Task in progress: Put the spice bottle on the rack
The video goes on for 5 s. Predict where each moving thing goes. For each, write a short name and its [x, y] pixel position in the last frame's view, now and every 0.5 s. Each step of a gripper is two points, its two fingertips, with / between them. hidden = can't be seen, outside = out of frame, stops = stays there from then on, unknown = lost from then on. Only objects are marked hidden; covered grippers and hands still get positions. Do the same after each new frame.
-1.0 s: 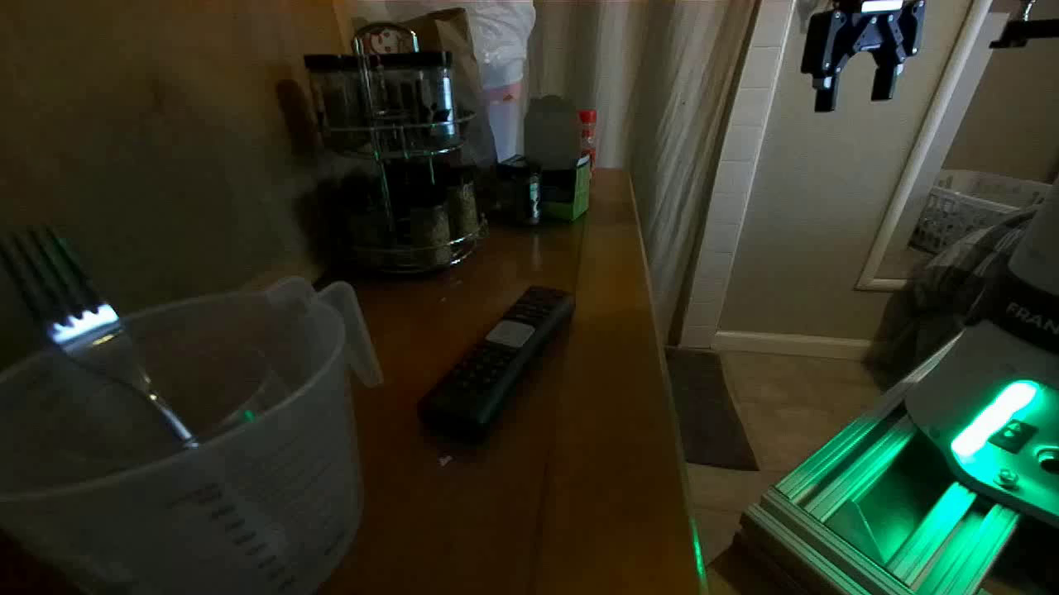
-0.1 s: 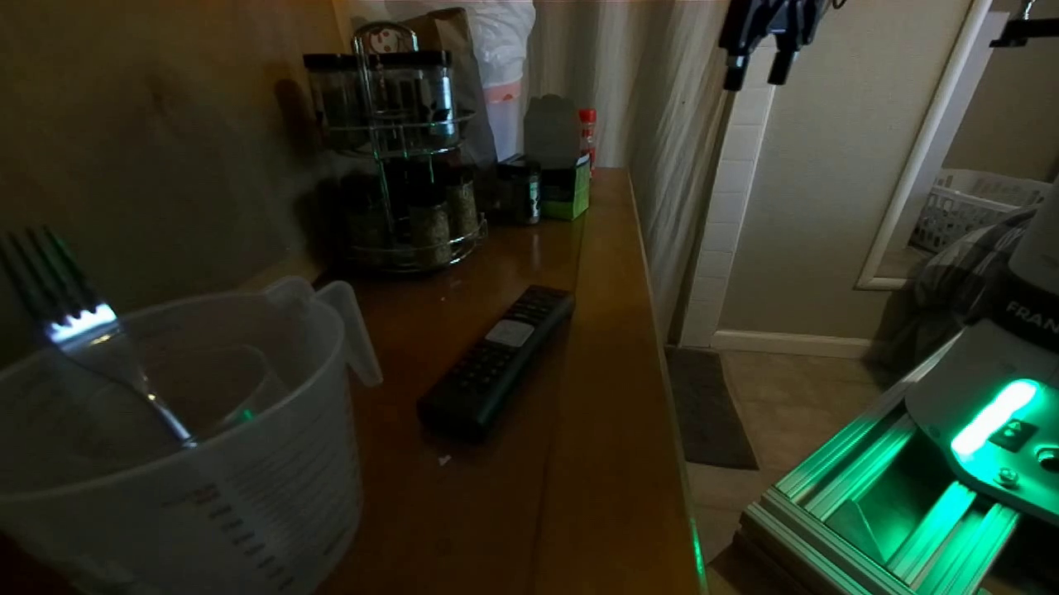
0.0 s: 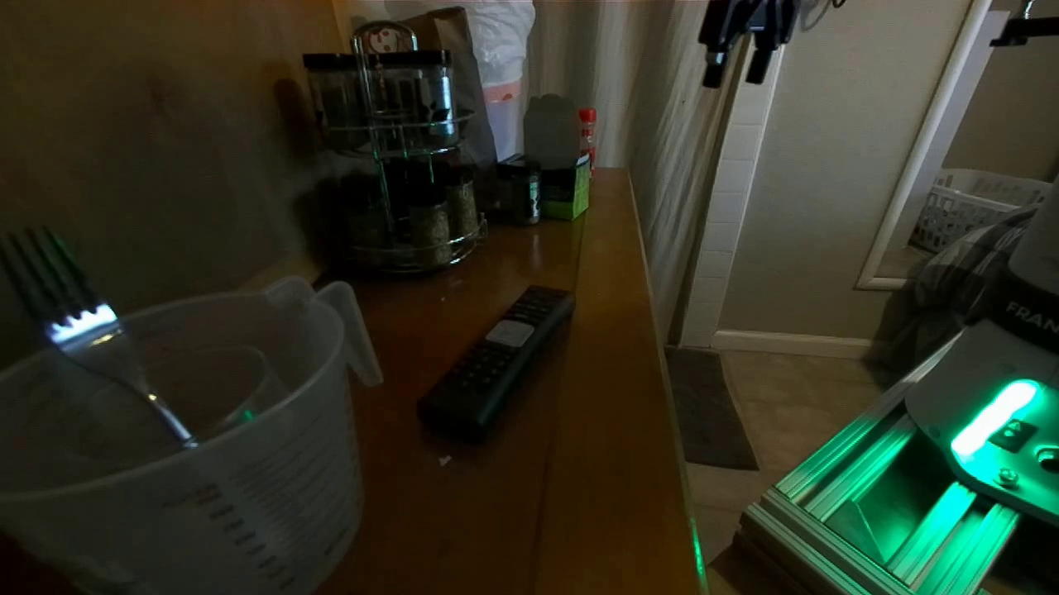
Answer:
glass spice bottle with black cap: [521, 193] [521, 193] [521, 193] [521, 193] [521, 193] [521, 193] [521, 193] [521, 192] [517, 168] [553, 98] [526, 23]
gripper: [758, 83]/[718, 89] [635, 84]/[599, 87] [626, 90]/[591, 93] [576, 126]/[546, 134] [553, 147]/[527, 163] [539, 158]/[516, 174] [533, 169]/[517, 180] [532, 173]/[518, 182] [523, 155]/[508, 162] [558, 78]/[545, 78] outside

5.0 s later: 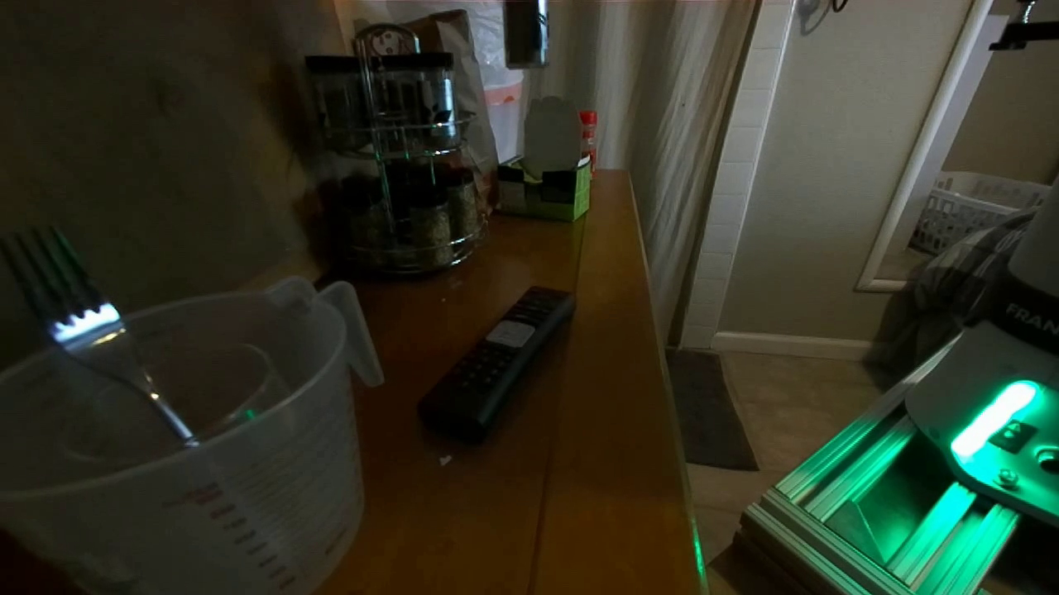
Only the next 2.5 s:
glass spice bottle with black cap: [526, 23] [429, 3] [363, 6] [359, 12] [364, 38] [377, 64]
gripper: outside outside outside outside outside [377, 25]/[384, 37]

